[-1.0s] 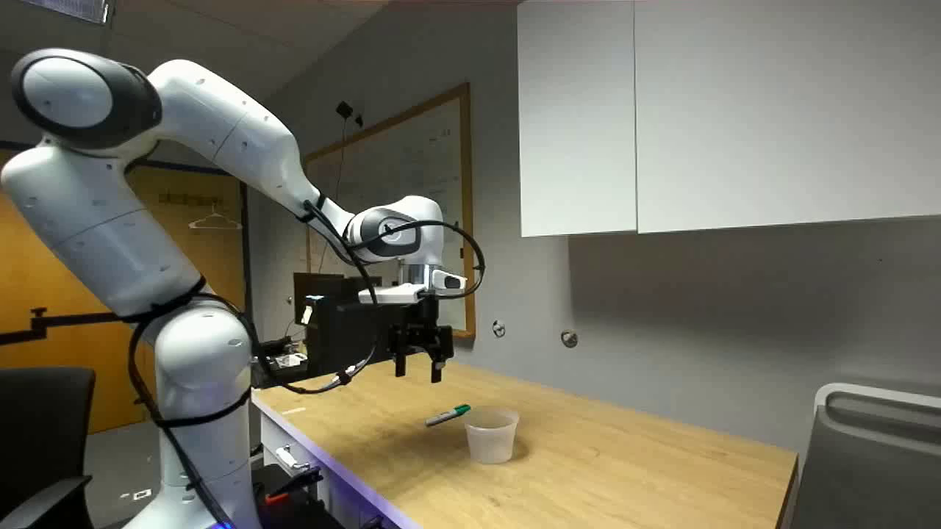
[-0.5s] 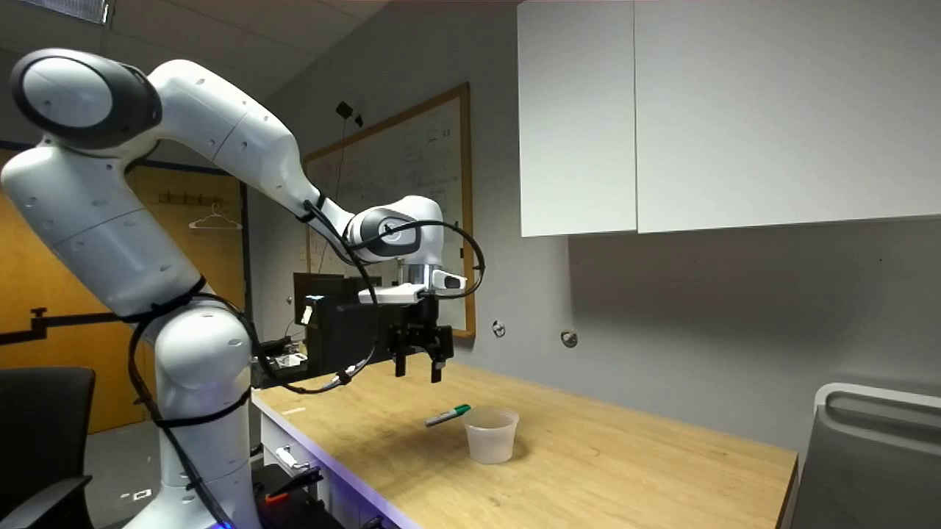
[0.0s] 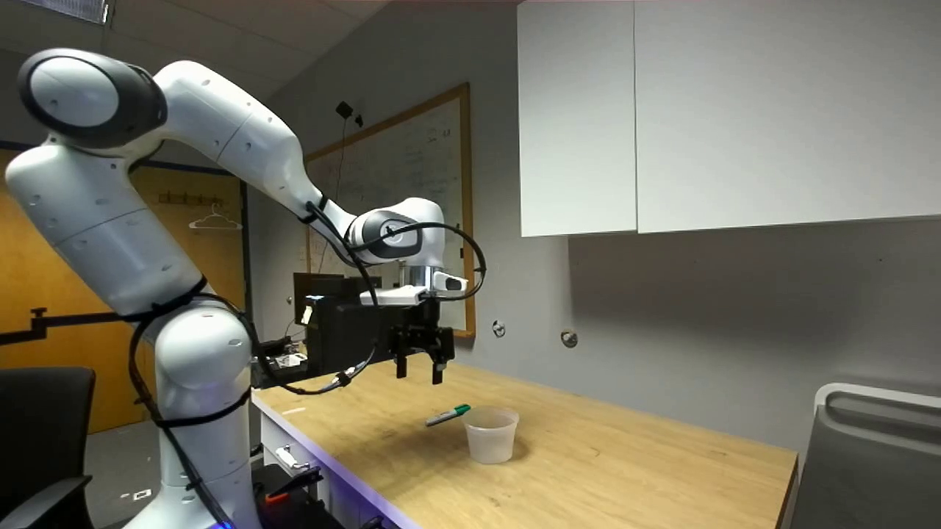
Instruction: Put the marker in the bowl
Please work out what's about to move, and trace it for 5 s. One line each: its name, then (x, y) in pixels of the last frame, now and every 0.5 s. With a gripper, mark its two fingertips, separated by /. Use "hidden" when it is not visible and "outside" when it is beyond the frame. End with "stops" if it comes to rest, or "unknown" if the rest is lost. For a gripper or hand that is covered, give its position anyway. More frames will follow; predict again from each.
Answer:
green marker: (448, 416) (448, 416) (448, 416) (448, 416) (448, 416) (448, 416) (452, 415) (466, 397) (484, 378) (496, 382) (497, 393)
gripper: (438, 384)/(403, 379) (444, 378)/(410, 375) (439, 370)/(407, 367) (449, 379)/(425, 370) (459, 406)/(437, 393) (457, 424)/(440, 414) (456, 417)/(450, 414) (471, 398)/(465, 396) (496, 366)/(489, 365) (516, 370)/(508, 368) (512, 390)/(504, 387)

